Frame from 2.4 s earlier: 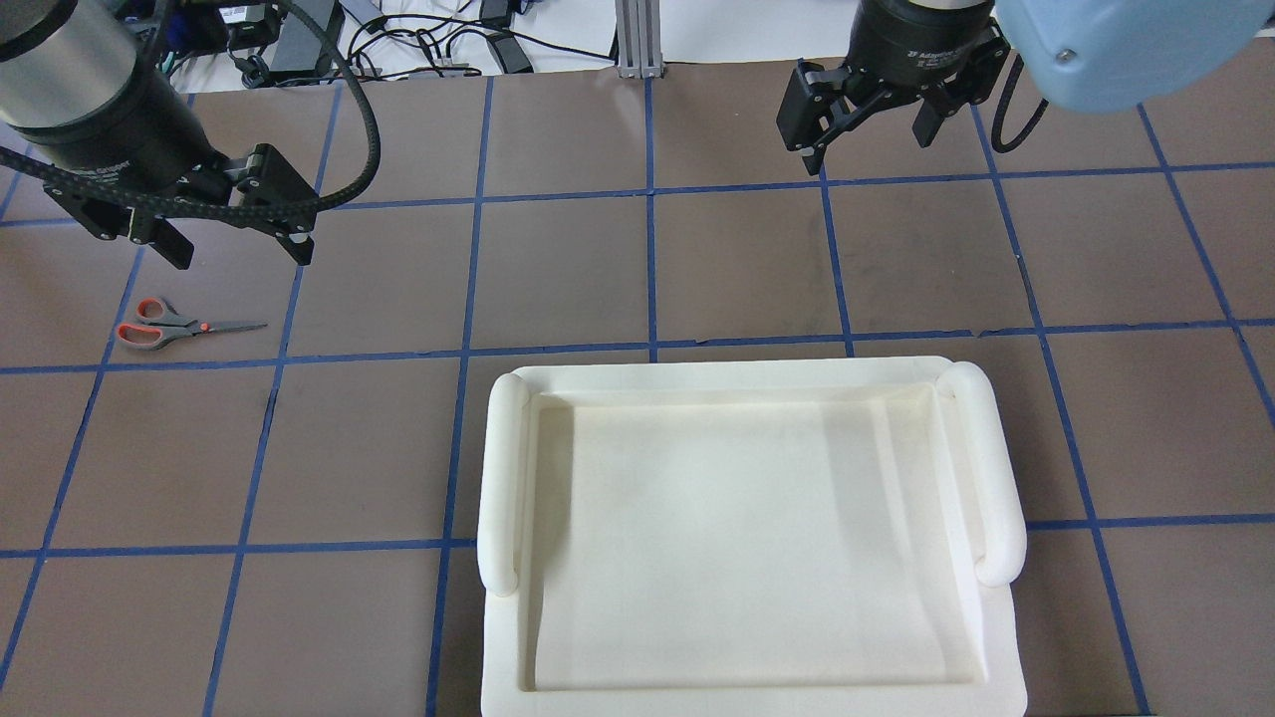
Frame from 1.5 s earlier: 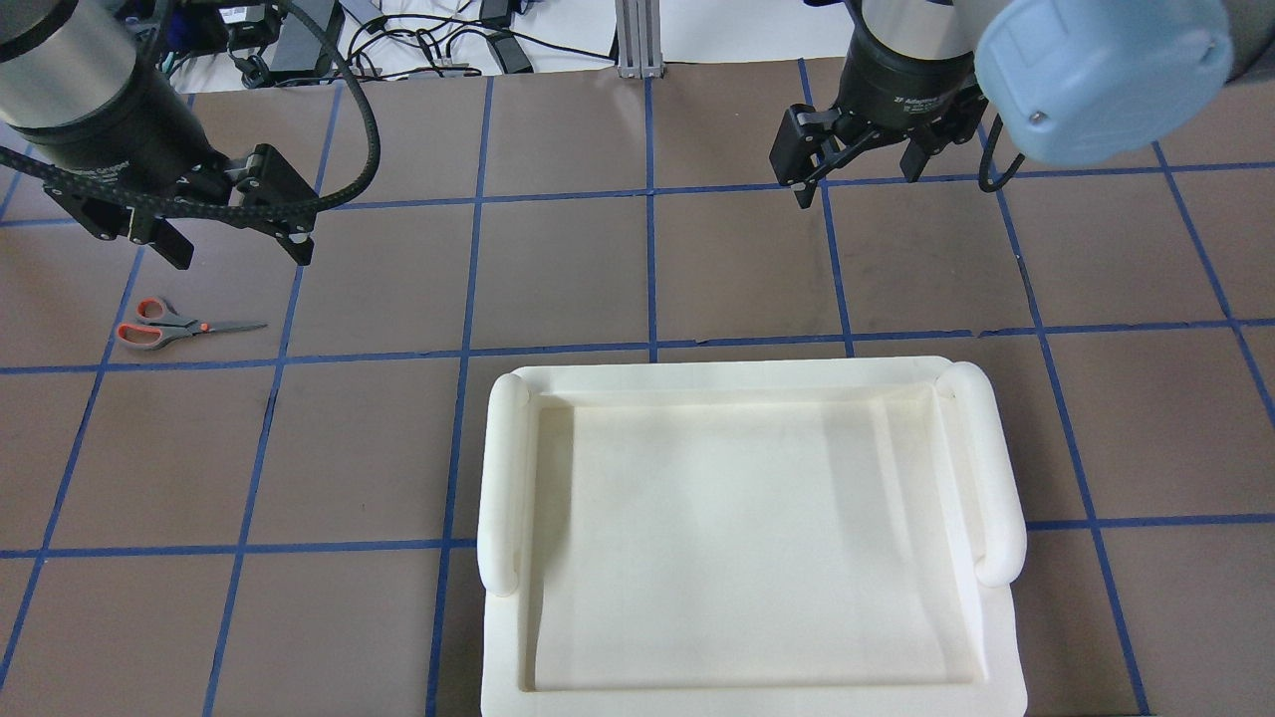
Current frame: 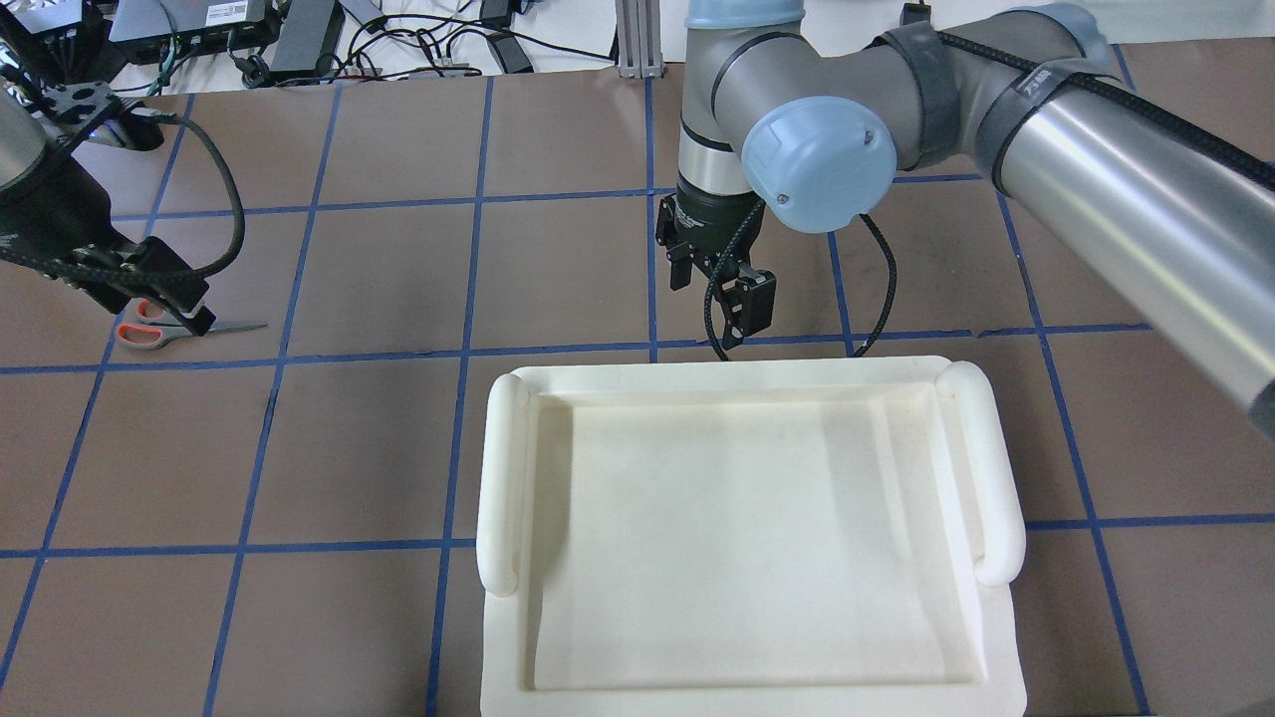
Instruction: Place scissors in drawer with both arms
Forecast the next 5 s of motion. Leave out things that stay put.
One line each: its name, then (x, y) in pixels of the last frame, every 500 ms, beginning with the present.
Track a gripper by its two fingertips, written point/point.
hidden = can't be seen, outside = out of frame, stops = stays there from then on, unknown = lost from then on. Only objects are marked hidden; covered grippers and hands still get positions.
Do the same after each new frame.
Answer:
orange-handled scissors: (177, 325) (177, 325) (177, 325) (177, 325) (177, 325) (177, 325) (177, 325) (177, 325) (175, 329) (170, 332) (157, 299)
robot's left gripper: (132, 310)/(210, 329) (131, 327)/(171, 365) (161, 305)/(168, 360) (180, 289)/(169, 348) (199, 302)/(177, 360) (188, 307)/(166, 364) (186, 306)/(167, 364) (192, 311)/(175, 368) (191, 316)/(178, 359) (188, 323)/(181, 347) (174, 288)/(168, 310)
robot's right gripper: (684, 288)/(733, 342) (668, 293)/(728, 342) (663, 310)/(710, 364) (672, 324)/(710, 378) (680, 341)/(712, 396) (686, 341)/(718, 395) (688, 344)/(719, 397) (693, 335)/(724, 388) (705, 326)/(738, 380) (704, 308)/(737, 362) (705, 296)/(739, 351)

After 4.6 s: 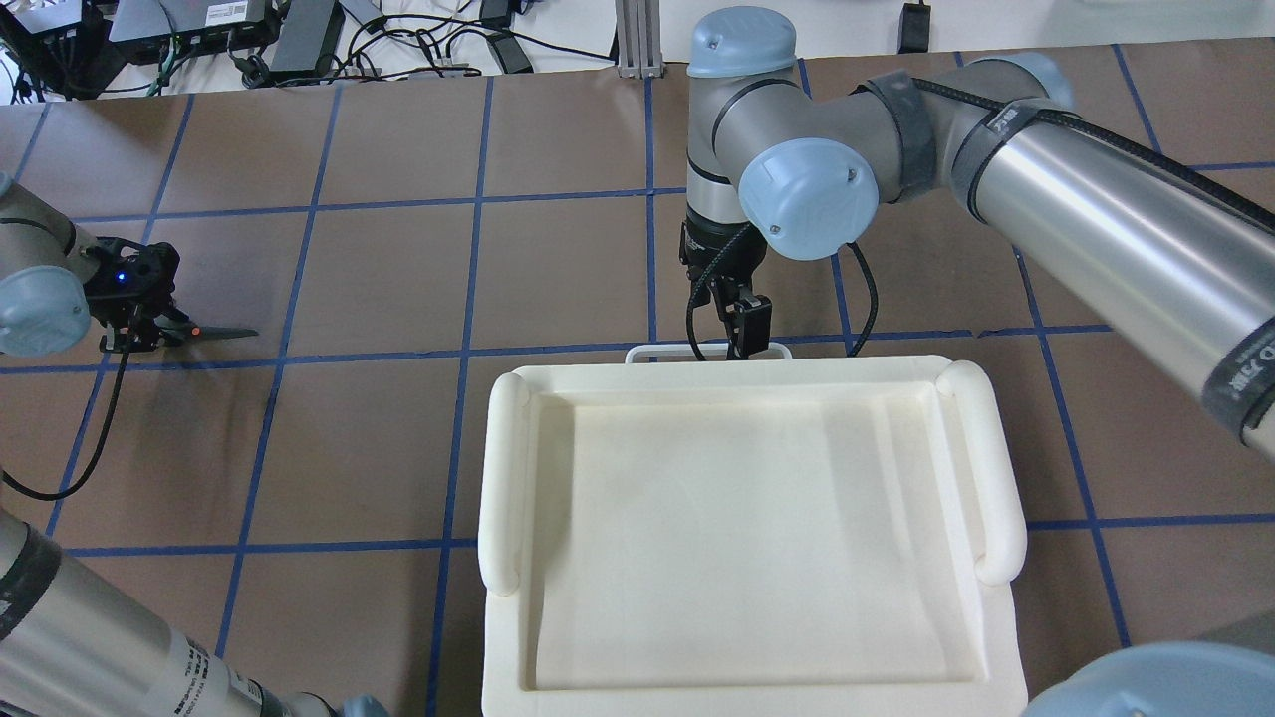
orange-handled scissors: (169, 331) (155, 290) (143, 236) (198, 226) (254, 216) (294, 216) (287, 236) (279, 251) stops
wooden drawer with white handle: (713, 454) (713, 442) (711, 427) (711, 412) (711, 397) (711, 382) (711, 366) (711, 349) (711, 334) (711, 318) (711, 308)
robot's left gripper: (187, 322)/(180, 344) (167, 279)/(161, 302) (159, 226)/(155, 251) (171, 179)/(166, 207) (237, 188)/(236, 217) (320, 203)/(320, 232) (301, 234)/(299, 263) (297, 244)/(295, 273) stops
robot's right gripper: (705, 306)/(737, 360) (706, 295)/(740, 349) (711, 279)/(748, 333) (709, 252)/(749, 307) (707, 242)/(750, 296) (708, 231)/(752, 285) (709, 222)/(755, 275) (706, 199)/(752, 251) (706, 184)/(752, 236) (709, 170)/(753, 222) (706, 157)/(750, 208)

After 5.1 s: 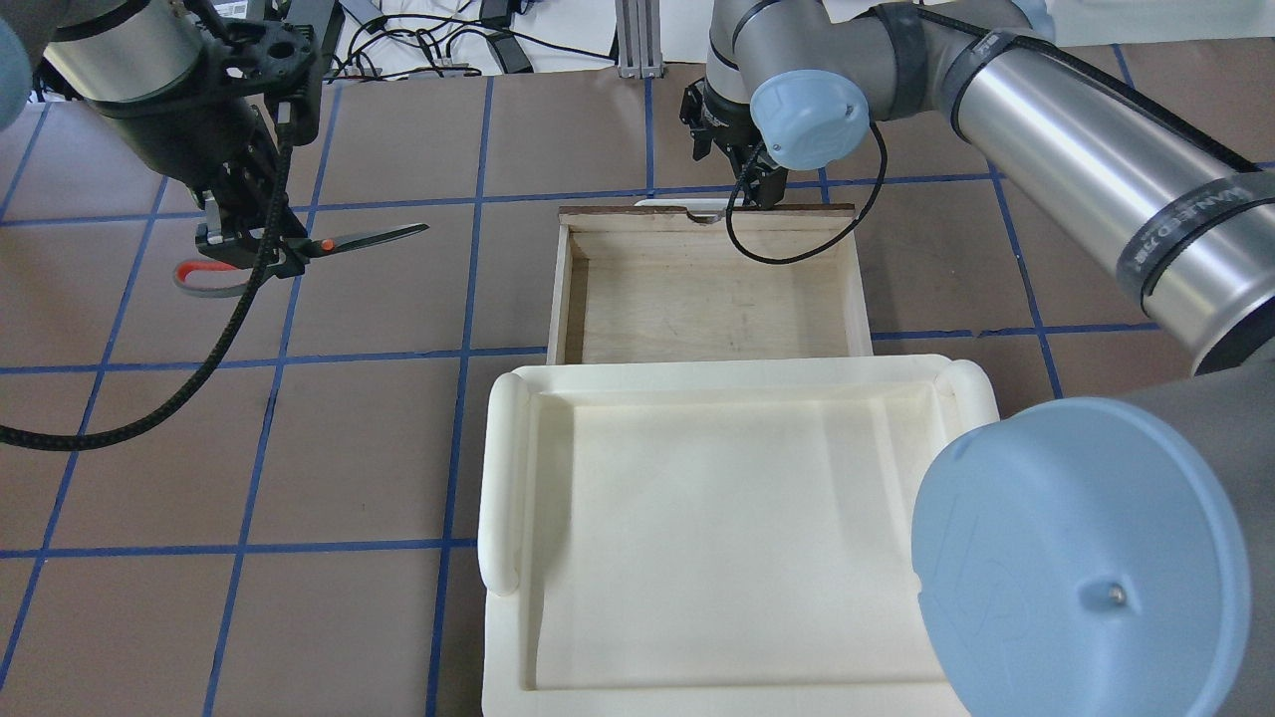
orange-handled scissors: (277, 255) (277, 255) (277, 255) (277, 255) (280, 256) (308, 253) (391, 239) (488, 225) (588, 246) (657, 283) (676, 318)
wooden drawer with white handle: (711, 305) (711, 305) (711, 307) (709, 335) stops
robot's left gripper: (300, 245)/(298, 274) (301, 246)/(299, 275) (300, 246)/(298, 275) (299, 246)/(297, 275) (299, 246)/(297, 275) (323, 248)/(321, 276) (412, 243)/(408, 269) (499, 219)/(496, 243) (600, 238)/(599, 261) (683, 285)/(683, 306) (713, 330)/(713, 351)
robot's right gripper: (706, 157)/(749, 208) (706, 158)/(749, 208) (706, 163)/(749, 212) (710, 178)/(755, 226) (718, 172)/(766, 221) (776, 140)/(849, 187) (826, 150)/(933, 190) (842, 181)/(965, 199) (847, 213)/(967, 209) (856, 206)/(973, 200) (861, 203)/(978, 197)

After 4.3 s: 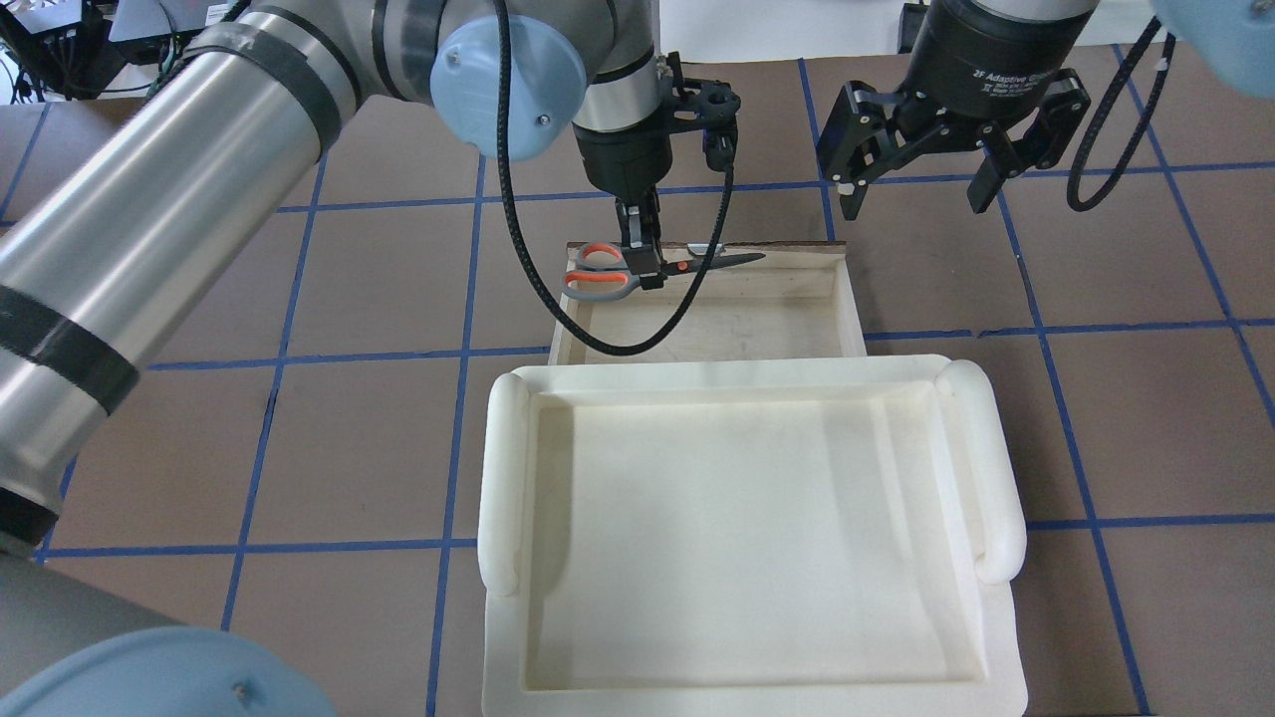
orange-handled scissors: (649, 269) (669, 304) (688, 339) (705, 368) stops
robot's left gripper: (655, 265)/(655, 287) (711, 312)/(712, 333) (706, 355)/(706, 375) (708, 370)/(709, 389) (714, 374)/(715, 395) (716, 363)/(719, 400) (717, 351)/(720, 390) (674, 287)/(679, 330) (562, 195)/(572, 245) (395, 163)/(417, 212) (279, 157)/(344, 184)

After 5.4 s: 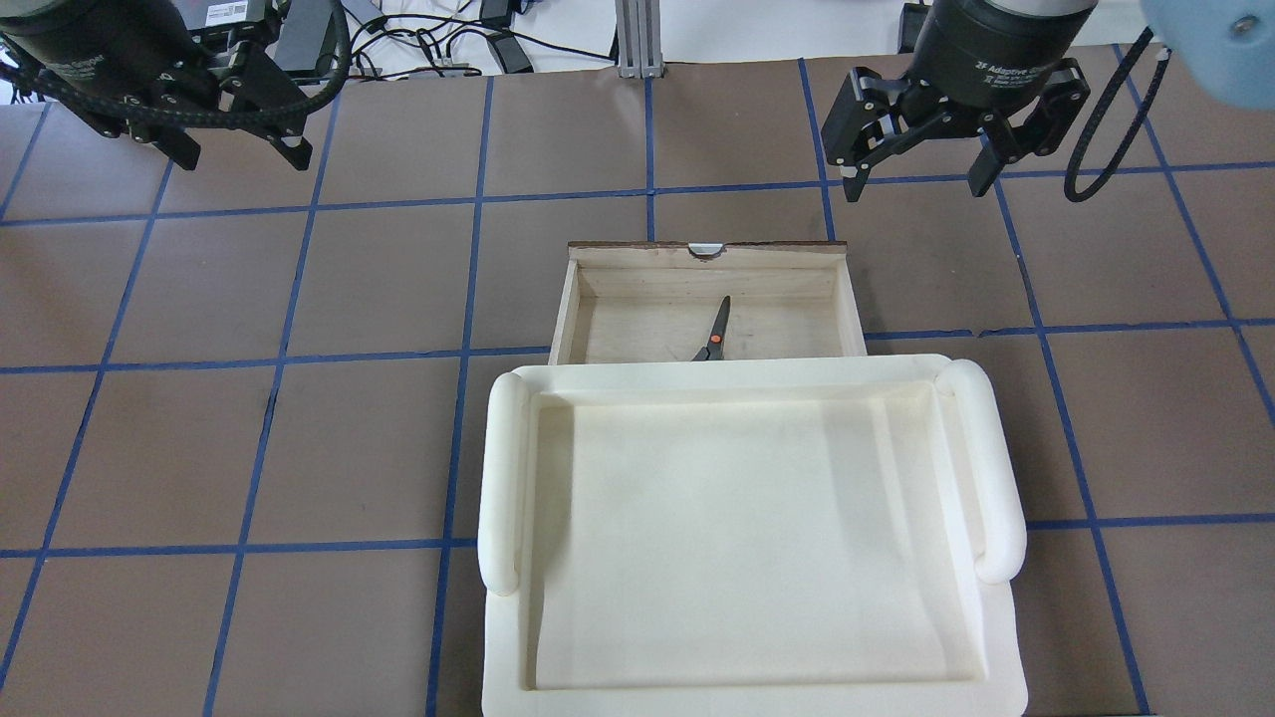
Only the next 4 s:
robot's left gripper: (208, 164)/(307, 163) (199, 176)/(305, 163) (188, 181)/(297, 169) (189, 210)/(299, 196) (192, 217)/(302, 202) (181, 216)/(293, 204) (169, 224)/(282, 217) (176, 224)/(288, 218) (186, 217)/(295, 216)

